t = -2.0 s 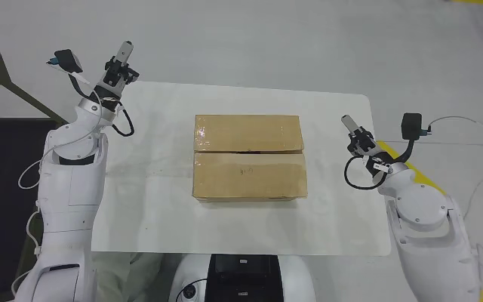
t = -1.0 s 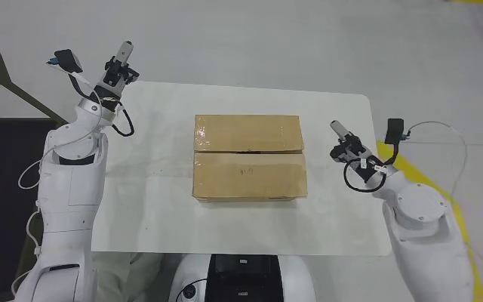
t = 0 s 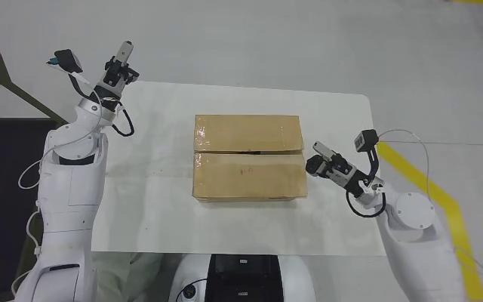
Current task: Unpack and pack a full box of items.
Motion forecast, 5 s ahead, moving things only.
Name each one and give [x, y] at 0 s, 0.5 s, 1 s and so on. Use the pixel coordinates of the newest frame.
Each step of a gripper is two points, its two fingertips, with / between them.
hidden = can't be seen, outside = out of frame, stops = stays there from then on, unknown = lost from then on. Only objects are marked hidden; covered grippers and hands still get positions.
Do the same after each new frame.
robot's right gripper: [316, 143]/[308, 161] [315, 143]/[309, 159] [309, 145]/[302, 160] [317, 145]/[301, 161] [317, 164]/[297, 175] [305, 197]/[287, 203] [290, 224]/[279, 227] [280, 237]/[283, 241] [279, 234]/[287, 239] [279, 224]/[287, 232] [289, 215]/[288, 225]

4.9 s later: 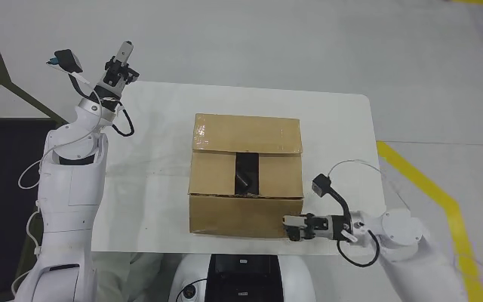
robot's left gripper: [132, 63]/[129, 43] [132, 63]/[129, 43] [132, 63]/[129, 43] [132, 63]/[129, 43] [153, 79]/[135, 56] [179, 115]/[145, 101] [179, 115]/[146, 101] [203, 157]/[168, 137] [207, 186]/[181, 168] [204, 174]/[186, 159] [207, 157]/[192, 143]
robot's right gripper: [284, 219]/[287, 229] [307, 190]/[301, 200] [326, 166]/[319, 179] [331, 160]/[323, 174] stops

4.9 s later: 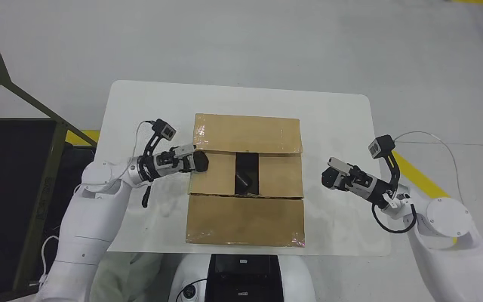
robot's left gripper: [208, 161]/[192, 147] [207, 138]/[187, 124] [214, 121]/[191, 107] [215, 98]/[192, 80] [219, 88]/[200, 65] [213, 91]/[206, 67] [205, 94]/[201, 72] [184, 67]/[171, 44] [166, 77]/[143, 56] [147, 105]/[116, 88] [142, 109]/[111, 94]

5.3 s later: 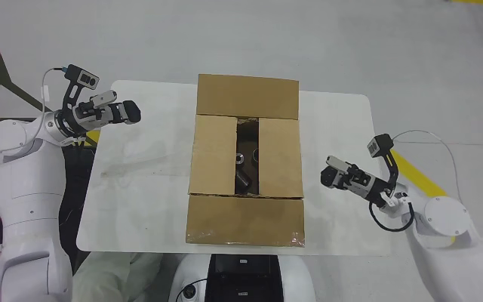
robot's left gripper: [142, 109]/[111, 94] [142, 109]/[111, 94] [142, 109]/[111, 94] [142, 109]/[111, 94] [142, 109]/[111, 94] [142, 109]/[111, 94] [142, 109]/[111, 94] [142, 109]/[111, 94] [146, 87]/[108, 67] [151, 81]/[101, 59] [163, 109]/[124, 85]
robot's right gripper: [329, 158]/[322, 173] [304, 148]/[299, 165] [267, 149]/[268, 168] [262, 150]/[264, 170] [239, 159]/[249, 175] [225, 162]/[234, 178] [226, 147]/[228, 166] [204, 148]/[208, 163] [174, 158]/[183, 168] [152, 171]/[166, 177] [157, 166]/[170, 175]

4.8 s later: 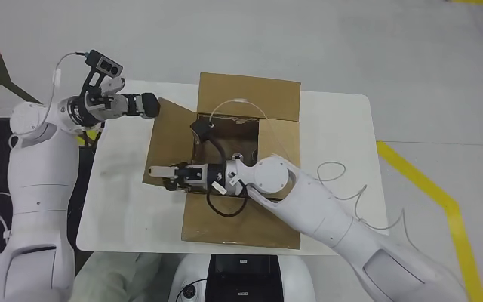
robot's left gripper: [162, 104]/[118, 81] [165, 116]/[135, 92] [166, 130]/[147, 108] [171, 148]/[159, 129] [173, 160]/[164, 143] [167, 138]/[147, 121] [183, 124]/[162, 108] [205, 132]/[193, 120] [208, 135]/[199, 126] [212, 129]/[209, 122] [237, 138]/[247, 128]
robot's right gripper: [151, 170]/[165, 178] [170, 161]/[179, 171] [195, 155]/[202, 163] [209, 164]/[218, 171] [216, 169]/[225, 174] [221, 174]/[230, 178] [232, 188]/[244, 190] [240, 195]/[251, 197] [240, 195]/[251, 197] [240, 195]/[252, 198] [243, 209]/[258, 210]

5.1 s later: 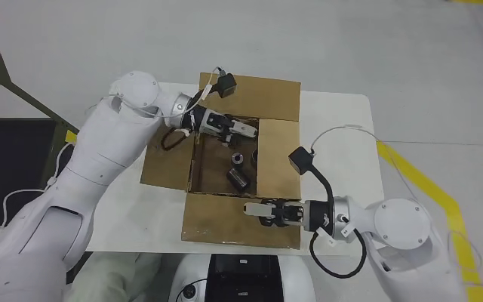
robot's left gripper: [242, 141]/[254, 132] [250, 144]/[273, 140] [259, 144]/[284, 143] [267, 124]/[288, 119] [281, 119]/[296, 111] [274, 107]/[284, 97] [245, 96]/[249, 86] [221, 93]/[221, 86] [205, 86]/[197, 74] [196, 76]/[185, 62] [182, 75]/[170, 59]
robot's right gripper: [245, 209]/[259, 211] [254, 212]/[267, 213] [257, 216]/[267, 218] [247, 224]/[258, 226] [243, 205]/[257, 213] [266, 186]/[280, 194] [285, 177]/[299, 182] [304, 167]/[322, 177] [302, 165]/[322, 178] [296, 168]/[314, 182] [285, 172]/[303, 185]

